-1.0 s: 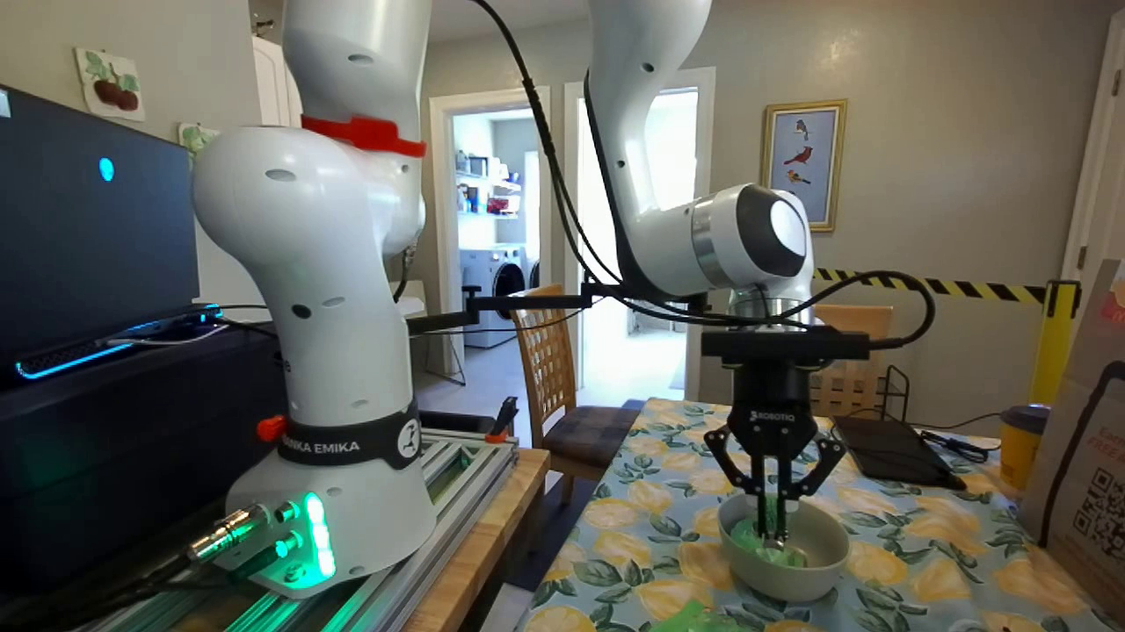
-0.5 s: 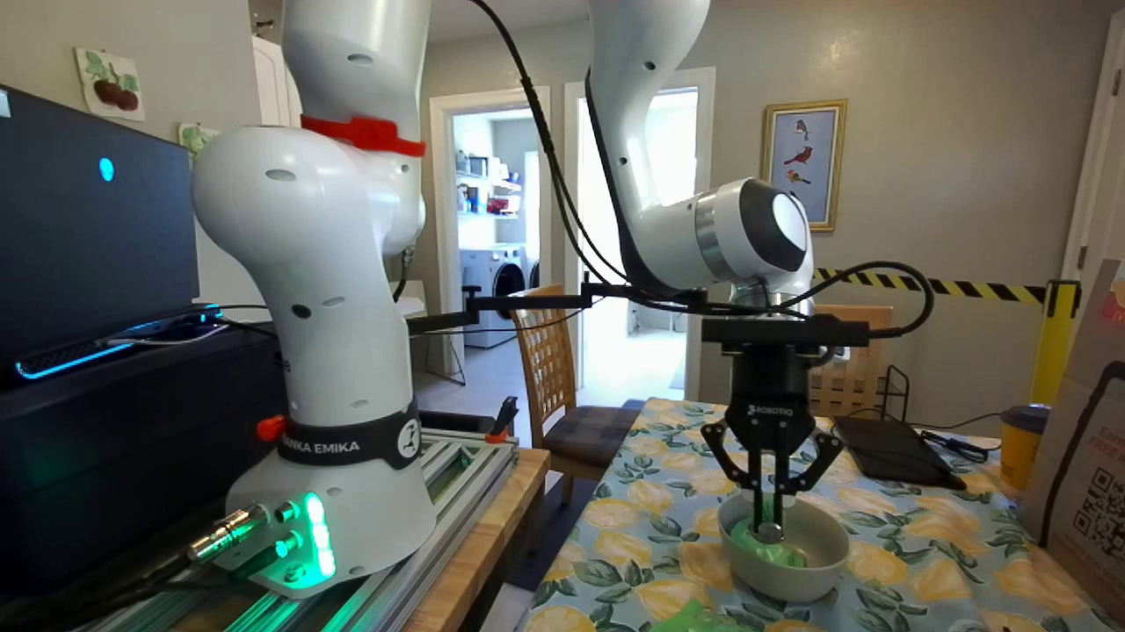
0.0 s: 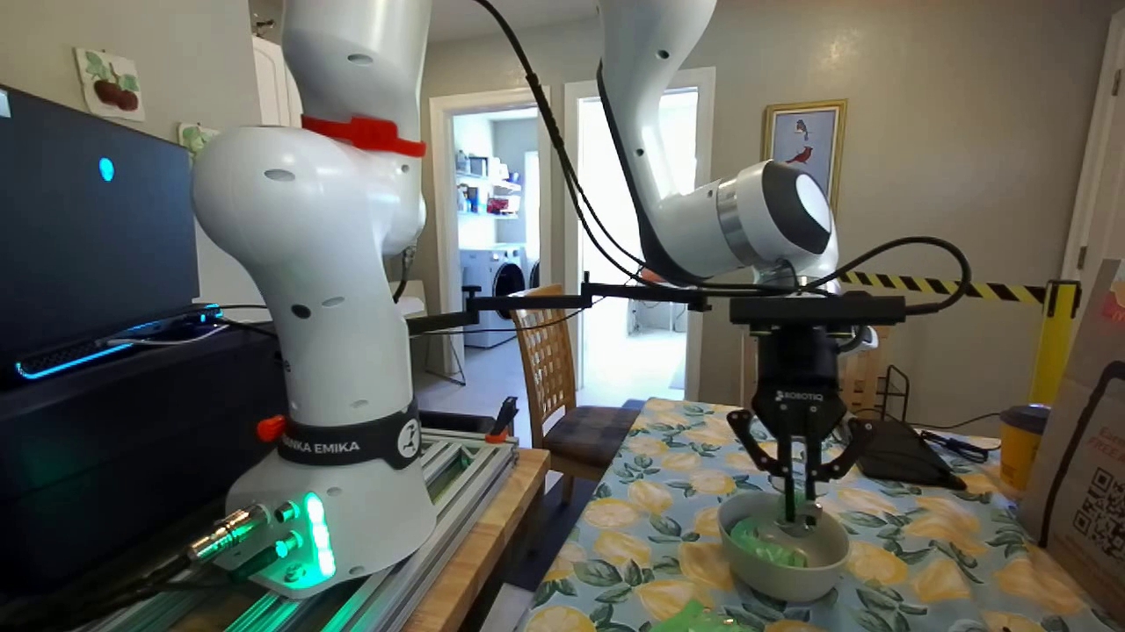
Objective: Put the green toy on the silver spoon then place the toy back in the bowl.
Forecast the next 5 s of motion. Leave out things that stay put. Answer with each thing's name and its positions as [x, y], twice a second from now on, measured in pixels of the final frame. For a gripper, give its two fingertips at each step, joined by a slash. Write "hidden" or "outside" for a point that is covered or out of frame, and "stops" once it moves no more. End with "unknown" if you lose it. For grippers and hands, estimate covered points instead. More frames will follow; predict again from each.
silver spoon: [800, 521] [816, 517] [842, 540] hidden hidden hidden hidden hidden hidden hidden hidden
small green toy: [796, 511] [806, 545] [809, 557] stops
gripper: [812, 524]/[798, 522] [829, 519]/[815, 517] [848, 531]/[833, 528] [896, 594]/[881, 590] outside outside outside outside outside [892, 604]/[821, 541] [874, 519]/[817, 472]

